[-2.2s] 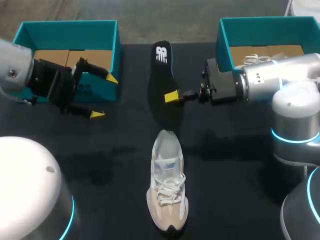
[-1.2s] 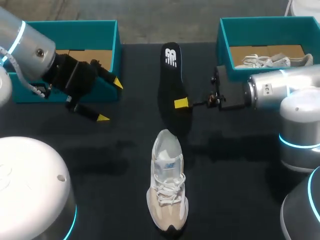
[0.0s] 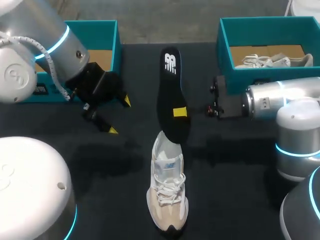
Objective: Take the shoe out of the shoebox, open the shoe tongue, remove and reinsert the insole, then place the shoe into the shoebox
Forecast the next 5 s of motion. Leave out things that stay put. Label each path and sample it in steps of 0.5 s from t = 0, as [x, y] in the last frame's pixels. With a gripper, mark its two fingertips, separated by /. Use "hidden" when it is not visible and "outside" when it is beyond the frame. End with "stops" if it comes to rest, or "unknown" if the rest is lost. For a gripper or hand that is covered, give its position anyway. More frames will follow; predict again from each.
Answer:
black insole: [173, 98] [173, 99] [172, 100] [171, 101] [170, 102] [169, 103] [169, 105] [171, 107] [174, 109] [174, 111] [174, 113]
robot's left gripper: [127, 108]/[115, 132] [126, 118]/[116, 142] [132, 131]/[122, 154] [133, 131]/[123, 154] [133, 131]/[123, 154] [133, 134]/[124, 157] [131, 141]/[123, 164] [134, 141]/[126, 165] stops
robot's right gripper: [174, 113]/[174, 113] [173, 114]/[173, 114] [172, 117]/[172, 117] [172, 117]/[172, 117] [172, 118]/[172, 117] [170, 120]/[170, 120] [170, 123]/[170, 123] [172, 124]/[172, 124] [175, 126]/[175, 126] [175, 128]/[175, 128] [175, 130]/[175, 130]

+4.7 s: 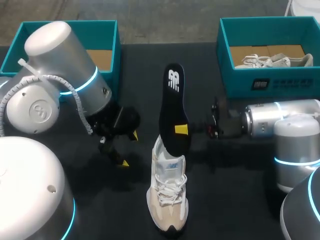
black insole: [174, 112] [174, 114] [174, 114] [172, 108] [168, 105] [167, 107] [167, 107] [166, 107] [166, 107] [164, 108] [163, 110]
robot's left gripper: [134, 141]/[126, 165] [134, 141]/[126, 165] [134, 141]/[126, 165] [134, 141]/[126, 165] [134, 141]/[126, 165] [136, 140]/[129, 163] [139, 139]/[134, 163] stops
robot's right gripper: [175, 129]/[175, 129] [175, 131]/[175, 131] [174, 133]/[174, 133] [172, 126]/[172, 125] [168, 121]/[168, 121] [167, 124]/[167, 124] [167, 125]/[167, 125] [166, 124]/[166, 124] [164, 123]/[165, 122] [162, 125]/[162, 124] [159, 127]/[160, 126]

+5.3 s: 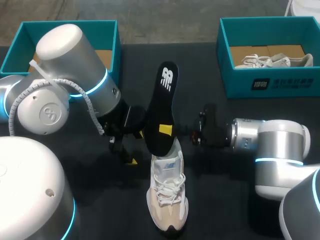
black insole: [162, 111] [164, 112] [165, 112] [165, 114] [165, 114] [166, 116] [167, 119] [167, 121] [167, 122] [167, 124] [166, 128]
robot's right gripper: [159, 128]/[160, 128] [161, 129]/[161, 128] [163, 129]/[163, 128] [163, 131]/[163, 130] [164, 130]/[164, 130] [165, 132]/[165, 132] [166, 134]/[166, 133] [166, 135]/[166, 135] [166, 136]/[166, 136] [166, 139]/[166, 139] [166, 143]/[166, 143]

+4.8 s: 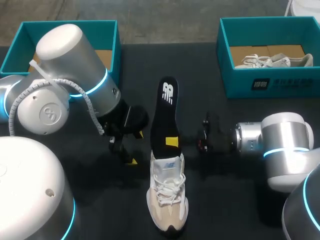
black insole: [166, 126] [165, 130] [165, 134] [163, 136] [164, 134] [165, 134] [165, 134] [166, 134] [167, 135] [168, 137] [168, 139]
robot's right gripper: [166, 141]/[166, 141] [165, 146]/[165, 146] [164, 151]/[164, 151] [165, 153]/[165, 153] [165, 152]/[165, 152] [165, 151]/[165, 150] [166, 149]/[166, 148] [165, 144]/[165, 142] [163, 138]/[163, 136] [163, 134]/[163, 133] [165, 137]/[165, 137]

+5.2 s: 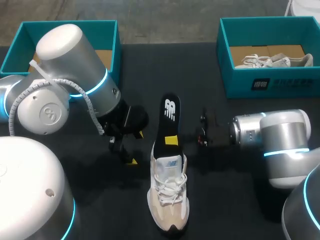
black insole: [169, 140] [168, 145] [167, 151] [167, 149] [167, 149] [168, 151] [168, 156] [167, 160] [167, 161] stops
robot's right gripper: [165, 140]/[165, 140] [164, 147]/[164, 147] [163, 154]/[163, 153] [161, 152]/[162, 150] [161, 143]/[161, 142] [164, 139]/[164, 139] [164, 144]/[164, 144] [162, 153]/[162, 153] [160, 152]/[161, 151] [161, 143]/[162, 142] [164, 143]/[164, 143]

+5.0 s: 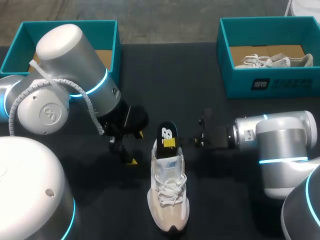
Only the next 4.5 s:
black insole: [167, 163] [167, 171] [167, 171] [167, 171] [167, 174] [167, 175] [167, 175] [168, 176] [167, 179] [167, 176]
robot's right gripper: [164, 143]/[164, 143] [162, 156]/[163, 156] [161, 150]/[163, 150] [164, 146]/[164, 145] [163, 151]/[164, 151] [162, 152]/[164, 151] [163, 145]/[166, 145] [168, 146]/[168, 146] [165, 150]/[165, 150] [160, 142]/[170, 142]

